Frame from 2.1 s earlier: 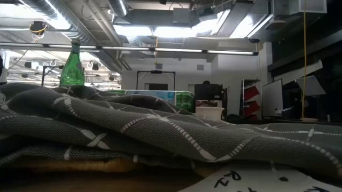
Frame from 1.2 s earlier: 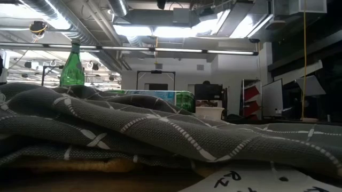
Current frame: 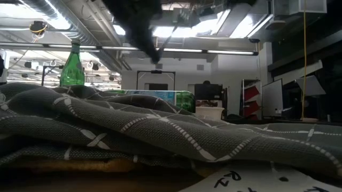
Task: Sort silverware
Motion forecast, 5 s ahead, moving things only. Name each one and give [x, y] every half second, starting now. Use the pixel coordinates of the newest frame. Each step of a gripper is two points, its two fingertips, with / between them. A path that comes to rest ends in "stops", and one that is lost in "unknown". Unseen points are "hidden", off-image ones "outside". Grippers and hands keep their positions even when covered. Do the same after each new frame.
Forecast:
metal fork: [169, 38] [154, 68] [149, 82] [143, 94] hidden hidden hidden hidden hidden hidden hidden
robot's left gripper: [160, 58]/[160, 58] [136, 89]/[136, 89] [131, 106]/[131, 106] [126, 110]/[126, 110] [130, 107]/[130, 109] [144, 94]/[144, 95] [147, 91]/[147, 92] stops
robot's right gripper: outside/[223, 4] [256, 29]/[256, 34] [256, 29]/[256, 34] [254, 27]/[254, 33] [256, 22]/[256, 29] [272, 25]/[271, 35] [311, 72]/[300, 79] [333, 137]/[320, 133] [336, 157]/[321, 150] [334, 161]/[331, 160] [312, 138]/[309, 138]

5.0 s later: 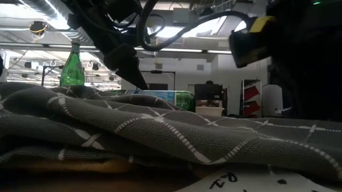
metal knife: hidden [270, 108] [210, 85] [175, 82] hidden hidden hidden hidden hidden hidden hidden
robot's left gripper: [147, 89]/[147, 90] [146, 72]/[147, 71] [126, 45]/[126, 43] [126, 43]/[127, 41] [126, 43]/[127, 41] [126, 44]/[127, 41] [123, 39]/[124, 36] [104, 40]/[104, 36] [104, 41]/[102, 37] [93, 43]/[90, 39] [90, 39]/[87, 36]
robot's right gripper: [312, 138]/[309, 138] [261, 110]/[261, 111] [200, 80]/[200, 81] [175, 82]/[175, 82] [168, 101]/[168, 101] [161, 106]/[161, 105] [161, 107]/[162, 105] [189, 86]/[191, 87] [260, 78]/[263, 79] [276, 70]/[278, 71] [302, 64]/[310, 67]

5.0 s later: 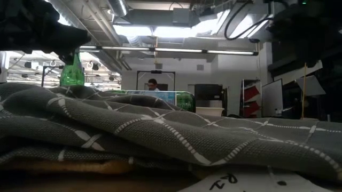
metal spoon: hidden hidden hidden hidden hidden hidden hidden hidden [338, 114] [285, 87] [217, 60]
robot's left gripper: [90, 39]/[87, 36] [86, 43]/[83, 39] stops
robot's right gripper: [302, 64]/[310, 67] [305, 88]/[314, 91] [337, 108]/outside [336, 109]/outside outside outside outside outside outside [265, 75]/[266, 76] [211, 58]/[212, 58]

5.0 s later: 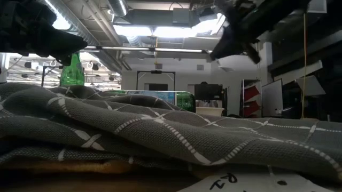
metal spoon: [217, 60] [184, 70] [168, 81] [168, 90] hidden hidden hidden hidden hidden hidden hidden
robot's right gripper: [211, 58]/[212, 58] [182, 68]/[182, 69] [170, 86]/[170, 86] [171, 99]/[172, 99] [170, 98]/[172, 98] [182, 54]/[183, 56] [222, 33]/[221, 37] [254, 21]/[250, 26] [278, 18]/[270, 25] [273, 70]/[268, 74] [274, 52]/[269, 58]

